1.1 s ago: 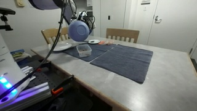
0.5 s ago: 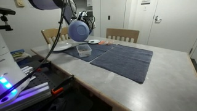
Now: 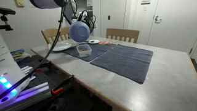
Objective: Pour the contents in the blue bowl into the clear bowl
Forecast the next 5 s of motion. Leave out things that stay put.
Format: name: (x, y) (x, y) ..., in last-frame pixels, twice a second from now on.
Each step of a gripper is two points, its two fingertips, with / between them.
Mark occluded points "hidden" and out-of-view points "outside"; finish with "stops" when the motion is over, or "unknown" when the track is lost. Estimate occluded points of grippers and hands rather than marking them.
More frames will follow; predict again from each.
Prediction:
blue bowl: (79, 32) (88, 37) (95, 31) (103, 32) (106, 40) (104, 46) (102, 42) (100, 42) (100, 46) (100, 49) (100, 51)
gripper: (83, 23)/(83, 24) (92, 31)/(91, 32) (98, 23)/(98, 24) (107, 27)/(106, 28) (109, 39)/(108, 39) (104, 52)/(104, 52) (102, 47)/(102, 46) (98, 50)/(98, 49) (97, 54)/(97, 53) (97, 56)/(97, 54) (92, 57)/(94, 52)

